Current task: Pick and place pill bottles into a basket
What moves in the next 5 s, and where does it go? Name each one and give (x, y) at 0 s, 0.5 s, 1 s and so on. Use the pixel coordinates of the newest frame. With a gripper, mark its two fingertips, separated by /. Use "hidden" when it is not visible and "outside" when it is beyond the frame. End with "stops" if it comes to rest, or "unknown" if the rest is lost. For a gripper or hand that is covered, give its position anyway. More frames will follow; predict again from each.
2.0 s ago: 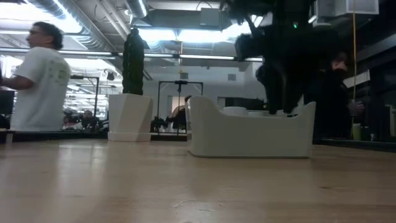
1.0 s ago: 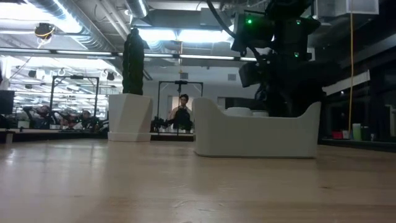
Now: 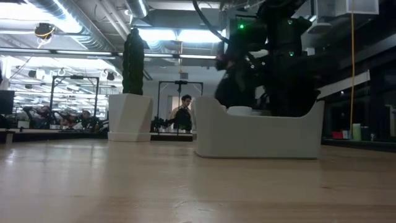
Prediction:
white pill bottle: (275, 129) (276, 113) (273, 80) (257, 49) (233, 27) (209, 5) hidden hidden hidden hidden hidden
robot's right gripper: (293, 135)/(285, 137) (297, 117)/(289, 120) (298, 80)/(290, 85) (237, 29)/(236, 36) outside/(204, 5) outside outside outside outside outside/(202, 6) (288, 52)/(288, 52)

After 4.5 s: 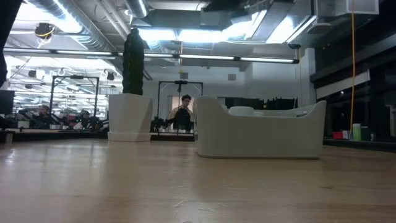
white pill bottle: hidden hidden (257, 47) (263, 64) (273, 93) (275, 120) (274, 129) stops
robot's left gripper: outside outside (251, 21)/(249, 11) (271, 76)/(268, 71) (279, 95)/(275, 91) (282, 125)/(278, 124) (279, 130)/(275, 131) (281, 129)/(275, 130) (269, 66)/(264, 67) (176, 14)/outside (151, 12)/outside
robot's right gripper: outside/(202, 6) (288, 52)/(288, 52) (332, 16)/(341, 27) (333, 12)/(340, 27) (322, 21)/(327, 39) (322, 16)/(325, 36) (323, 16)/(325, 36) (323, 16)/(325, 36) (324, 11)/(323, 31) outside/(371, 8) outside/(375, 7)

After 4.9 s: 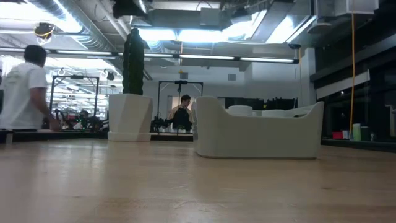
robot's left gripper: (145, 20)/(149, 7) (129, 48)/(123, 27) (120, 92)/(120, 74) (119, 84)/(115, 64) (109, 37)/(97, 12) (109, 38)/(96, 12) (109, 38)/(96, 12) (109, 47)/(96, 33) stops
robot's right gripper: outside/(375, 7) outside/(375, 6) outside/(378, 16) (387, 1)/(379, 18) (387, 1)/(379, 18) (387, 1)/(379, 18) (387, 1)/(379, 18) (387, 1)/(379, 18) (387, 1)/(379, 18) (387, 1)/(379, 18) outside/(388, 23)

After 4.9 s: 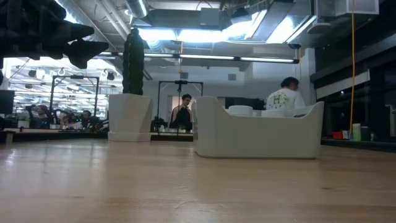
robot's right gripper: (395, 6)/(384, 20) outside outside/(315, 4) (339, 19)/(311, 35) (326, 44)/(306, 59) stops

